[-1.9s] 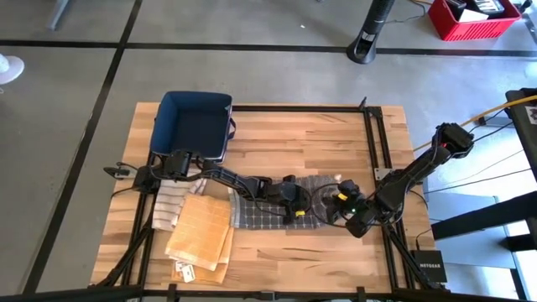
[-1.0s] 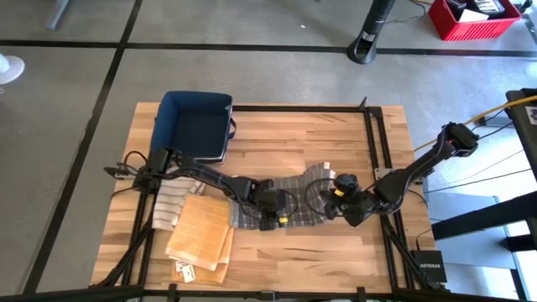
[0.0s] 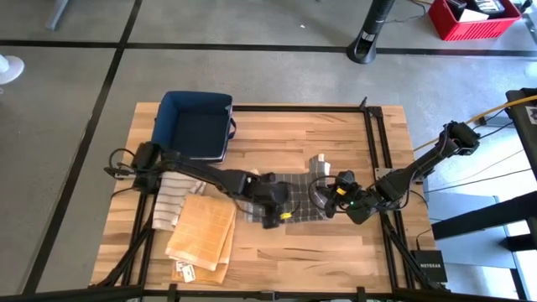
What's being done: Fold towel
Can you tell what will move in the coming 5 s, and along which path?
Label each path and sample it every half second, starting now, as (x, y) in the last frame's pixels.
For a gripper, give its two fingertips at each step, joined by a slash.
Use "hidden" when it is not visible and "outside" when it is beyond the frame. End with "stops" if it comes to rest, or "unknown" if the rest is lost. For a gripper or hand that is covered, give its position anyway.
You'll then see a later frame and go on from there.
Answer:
grey checked towel: (290, 195) (288, 196) (282, 196) (279, 197) (277, 197) (276, 198) (275, 199) stops
robot's left gripper: (284, 203)/(284, 211) (267, 202)/(268, 209) (268, 202)/(269, 210) (269, 202)/(270, 209) (258, 198)/(260, 206) (255, 202)/(257, 208) (253, 202)/(255, 209) (248, 199)/(250, 206) (272, 194)/(273, 201) (274, 188)/(274, 201) (272, 200)/(272, 208)
robot's right gripper: (316, 187)/(317, 187) (316, 188)/(317, 188) (298, 189)/(299, 188) (283, 185)/(283, 184) (280, 188)/(280, 188) (267, 192)/(267, 192) (264, 195)/(266, 193) (258, 194)/(264, 186) (296, 198)/(300, 185) (294, 209)/(295, 196) (291, 204)/(292, 192)

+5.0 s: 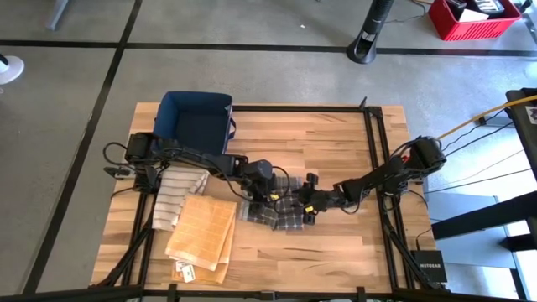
robot's left gripper: (272, 200)/(272, 208) (260, 207)/(260, 208) (245, 224)/(245, 225) (230, 230)/(231, 238) (258, 187)/(261, 196) (254, 193)/(255, 202) (256, 199)/(256, 199) (262, 180)/(262, 180) (260, 169)/(260, 169) (259, 169)/(259, 172) (258, 197)/(258, 206)

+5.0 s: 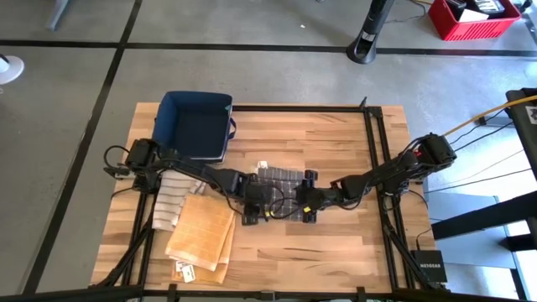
grey checked towel: (278, 194) (279, 194) (281, 194) (279, 193) (279, 193) (281, 188) (279, 185) (279, 180) (278, 172) stops
robot's left gripper: (259, 198)/(259, 207) (251, 199)/(252, 207) (265, 188)/(267, 196) (254, 179)/(257, 187) (261, 180)/(264, 187) (258, 199)/(261, 206) (263, 194)/(266, 201) (253, 181)/(257, 188) (252, 177)/(256, 184) (251, 194)/(252, 204) (233, 191)/(234, 204)
robot's right gripper: (292, 203)/(293, 190) (301, 199)/(302, 187) (290, 209)/(290, 197) (300, 214)/(300, 202) (293, 208)/(296, 196) (300, 192)/(302, 181) (295, 180)/(297, 168) (295, 185)/(298, 174) (291, 165)/(294, 154) (298, 218)/(298, 205) (300, 228)/(300, 215)

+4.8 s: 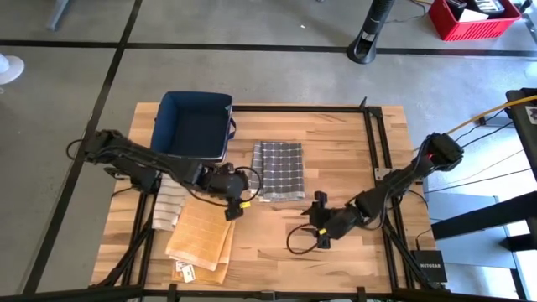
orange waffle towel: (201, 232) (201, 232) (201, 232) (206, 233) (216, 233) (220, 232) stops
orange towel with white label: (202, 247) (202, 247) (202, 247) (206, 247) (214, 246) (218, 245) stops
robot's left gripper: (245, 189)/(248, 202) (222, 193)/(221, 205) (219, 198)/(217, 208) (218, 209)/(218, 212) (233, 210)/(233, 210) (234, 208)/(234, 209) (234, 208)/(234, 209) (237, 206)/(237, 211) (224, 193)/(224, 201) (221, 195)/(220, 206) (213, 200)/(213, 205)
robot's right gripper: (301, 228)/(301, 214) (299, 231)/(298, 218) (298, 231)/(297, 217) (297, 229)/(296, 216) (282, 220)/(284, 207) (253, 220)/(255, 207) (239, 216)/(243, 205) (239, 212)/(239, 211) (240, 219)/(240, 218) stops

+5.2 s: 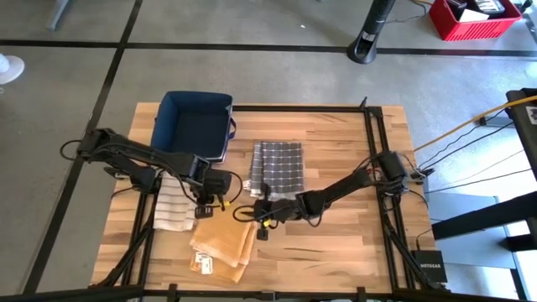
grey checked towel: (278, 171) (278, 171) (278, 171) (278, 171) (278, 170) (276, 166) (274, 160) stops
orange waffle towel: (225, 230) (244, 216) (256, 204) (267, 191) (279, 179) (278, 170) (277, 163) stops
robot's left gripper: (210, 203)/(210, 203) (223, 210)/(223, 210) (255, 199)/(255, 199) (257, 173)/(257, 174) (260, 159)/(260, 159) (259, 151)/(260, 151) (255, 142)/(257, 146) (247, 165)/(250, 175) (232, 202)/(234, 212) (227, 199)/(228, 207) (227, 204)/(227, 211)
robot's right gripper: (241, 213)/(241, 212) (252, 206)/(252, 205) (280, 189)/(280, 189) (292, 169)/(292, 168) (295, 154)/(296, 153) (295, 148)/(296, 146) (290, 143)/(295, 135) (295, 164)/(300, 151) (283, 219)/(284, 205) (282, 227)/(283, 213) (278, 223)/(279, 209)

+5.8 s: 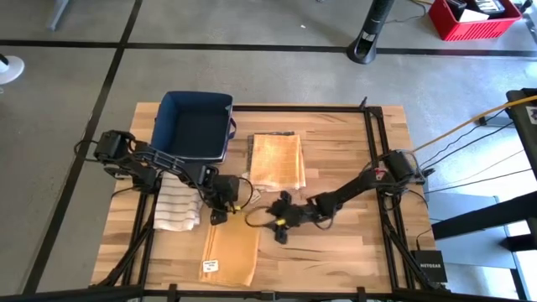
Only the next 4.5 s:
orange towel with white label: (230, 247) (229, 248) (227, 251) (247, 244) (271, 210) (276, 189) (276, 173) (276, 167) (276, 162) (276, 158)
robot's left gripper: (225, 215)/(225, 218) (226, 217)/(226, 217) (227, 216)/(227, 216) (237, 217)/(237, 217) (260, 185)/(260, 185) (262, 156)/(262, 156) (268, 150)/(268, 150) (265, 139)/(265, 139) (264, 128)/(264, 128) (264, 129)/(264, 130)
robot's right gripper: (264, 225)/(266, 212) (248, 224)/(253, 214) (251, 227)/(252, 224) (262, 218)/(262, 218) (283, 185)/(283, 184) (287, 153)/(287, 153) (287, 152)/(288, 152) (289, 138)/(290, 138) (293, 132)/(293, 132) (290, 136)/(291, 134)

